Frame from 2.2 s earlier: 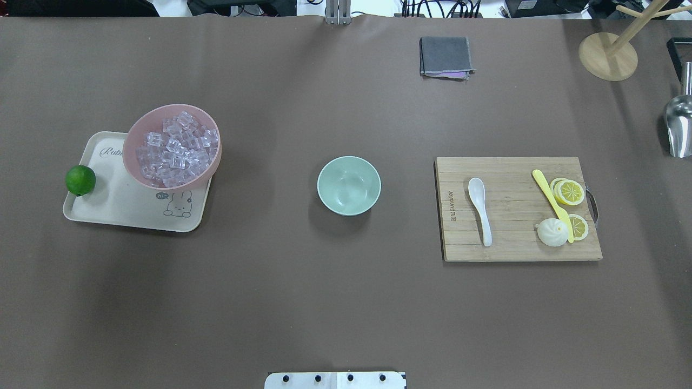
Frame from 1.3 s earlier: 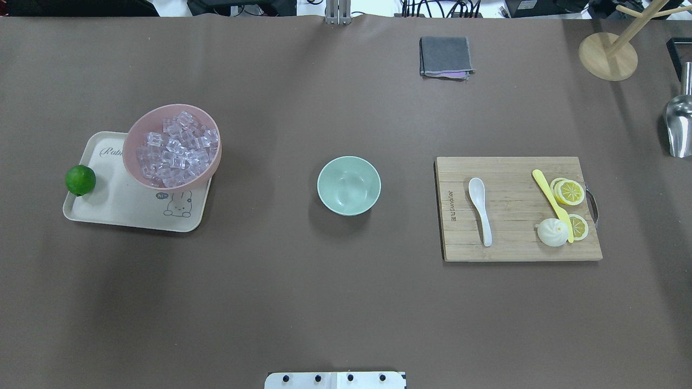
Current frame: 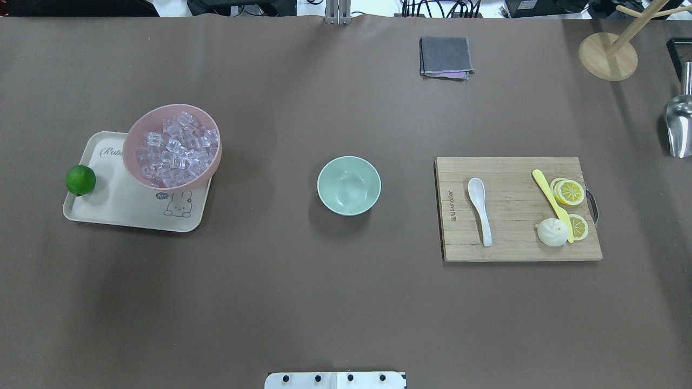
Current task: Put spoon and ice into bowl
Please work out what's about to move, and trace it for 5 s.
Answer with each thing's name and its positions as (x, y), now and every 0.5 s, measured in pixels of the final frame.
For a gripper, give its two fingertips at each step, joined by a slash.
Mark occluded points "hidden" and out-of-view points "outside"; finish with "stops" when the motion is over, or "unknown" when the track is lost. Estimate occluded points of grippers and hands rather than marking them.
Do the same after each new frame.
robot's left gripper: outside outside outside outside outside outside/(26, 84) (58, 69)/(96, 70) (103, 85)/(145, 81) (130, 109)/(173, 107) (132, 123)/(172, 121) (138, 127)/(167, 126)

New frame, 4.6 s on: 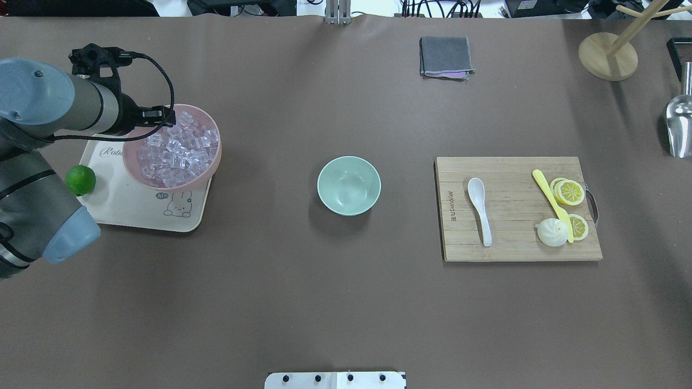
clear ice cube: (174, 132) (174, 132) (174, 132) (174, 132) (174, 132) (174, 132) (175, 133) (177, 135) (177, 134) (176, 132) (192, 108)
robot's left gripper: (133, 124)/(172, 122) (138, 128)/(167, 127) (137, 136)/(166, 136) (136, 138)/(164, 139) (141, 137)/(165, 137) (142, 136)/(165, 137) (142, 136)/(165, 138) (143, 138)/(166, 139) (145, 137)/(164, 139) (148, 136)/(162, 137) (146, 116)/(161, 118)
robot's right gripper: outside outside (667, 128)/outside (656, 127)/outside (655, 128)/outside (655, 129)/outside (655, 129)/outside (655, 129)/outside (654, 129)/outside (654, 129)/outside (638, 126)/(681, 133)

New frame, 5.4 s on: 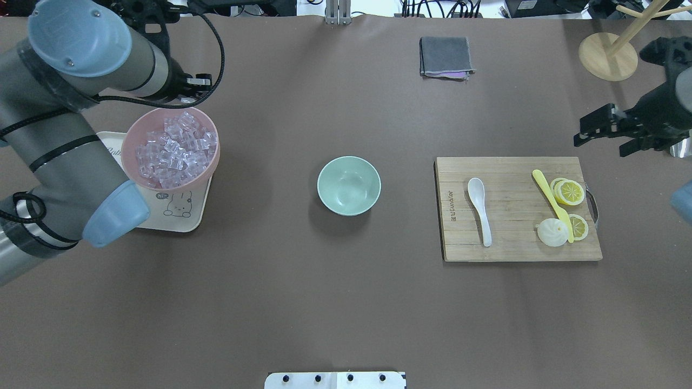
white ceramic spoon: (480, 209) (480, 209) (480, 209) (480, 209) (480, 209) (477, 205) (466, 191) (450, 175) (435, 169) (423, 172) (395, 176)
clear ice cube: (209, 83) (246, 93) (283, 103) (313, 113) (322, 120) (328, 130) (341, 147) (355, 171) (353, 192) (341, 202) (341, 202)
robot's left gripper: (180, 96)/(196, 96) (247, 110)/(262, 108) (279, 128)/(293, 125) (288, 132)/(302, 129) (293, 135)/(307, 132) (296, 141)/(310, 138) (309, 156)/(323, 155) (328, 185)/(341, 184) (331, 184)/(347, 183) (297, 155)/(339, 155) (190, 95)/(233, 106)
robot's right gripper: (578, 142)/(621, 151) (524, 176)/(566, 181) (479, 200)/(517, 199) (471, 212)/(505, 208) (472, 217)/(495, 214) (477, 217)/(484, 217) (464, 201)/(471, 200) (447, 180)/(454, 179) (433, 177)/(440, 176) (416, 183)/(423, 183) (386, 183)/(394, 182)

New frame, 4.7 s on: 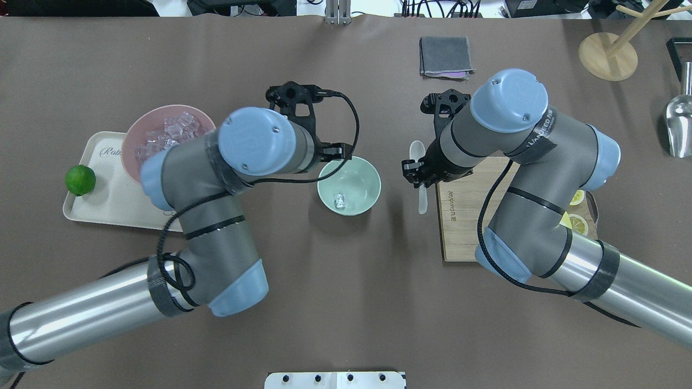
white ceramic spoon: (419, 173) (375, 179) (355, 192) (350, 196) stops
robot's left gripper: (258, 127)/(301, 131) (128, 70)/(172, 85) (47, 37)/(94, 56) (38, 46)/(82, 66) (19, 54)/(62, 74) outside/(4, 87) outside outside outside outside outside
robot's right gripper: (404, 182)/(412, 182) (372, 186)/(379, 186) (350, 195)/(358, 195) (340, 188)/(372, 185) (417, 156)/(458, 145) (523, 139)/(559, 119) (602, 124)/(644, 106) outside outside stops

